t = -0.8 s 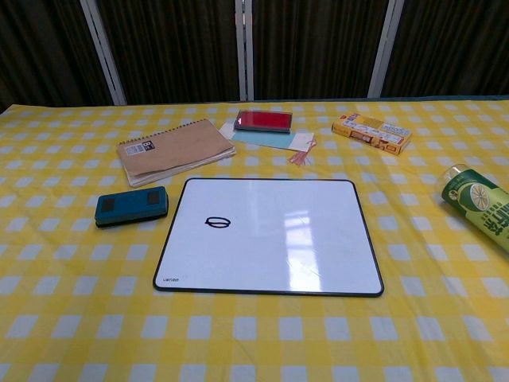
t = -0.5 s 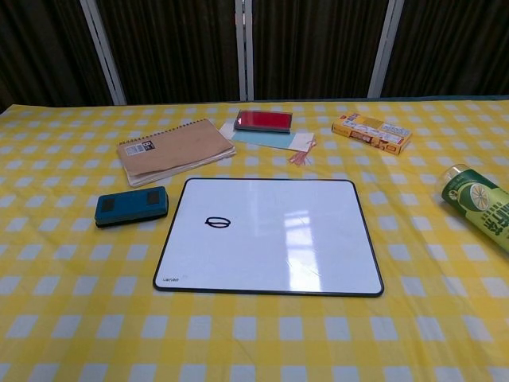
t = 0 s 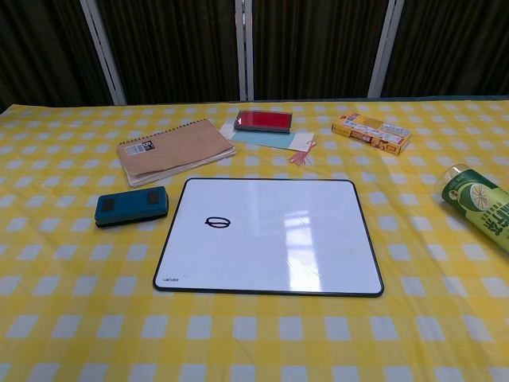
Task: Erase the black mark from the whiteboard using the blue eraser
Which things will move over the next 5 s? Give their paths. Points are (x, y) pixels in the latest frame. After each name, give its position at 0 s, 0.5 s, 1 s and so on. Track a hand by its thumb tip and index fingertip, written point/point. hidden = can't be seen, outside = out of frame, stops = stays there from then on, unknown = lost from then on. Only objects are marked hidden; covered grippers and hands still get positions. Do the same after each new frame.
blue eraser: (132, 207) (132, 207) (132, 207) (132, 207) (132, 207) (132, 207) (132, 207) (132, 209) (158, 185) (206, 182) (249, 202)
left robot hand: outside outside (46, 207)/(74, 158) (71, 208)/(92, 165) (89, 211)/(107, 170) (106, 216)/(122, 176) (122, 223)/(136, 185) (130, 226)/(144, 193) (159, 201)/(169, 167) (207, 199)/(216, 163) (247, 220)/(259, 183)

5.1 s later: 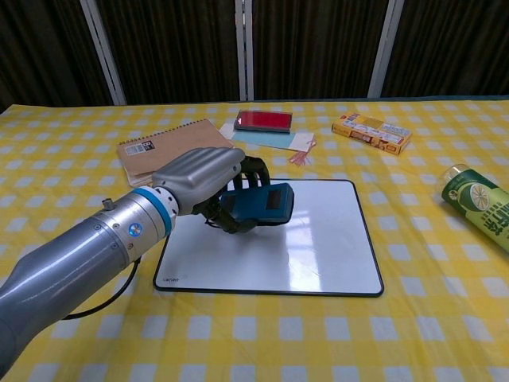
blue eraser: (256, 205) (273, 218) (229, 206) (234, 204) (252, 206) (231, 202) (236, 209) (214, 196) (177, 175) (121, 196) (120, 215)
left robot hand: (254, 224)/(266, 187) (273, 235)/(285, 201) (228, 223)/(240, 189) (233, 221)/(244, 188) (252, 223)/(263, 189) (232, 219)/(242, 186) (236, 226)/(247, 192) (213, 213)/(224, 180) (176, 193)/(187, 158) (117, 212)/(136, 178) (91, 225)/(124, 159)

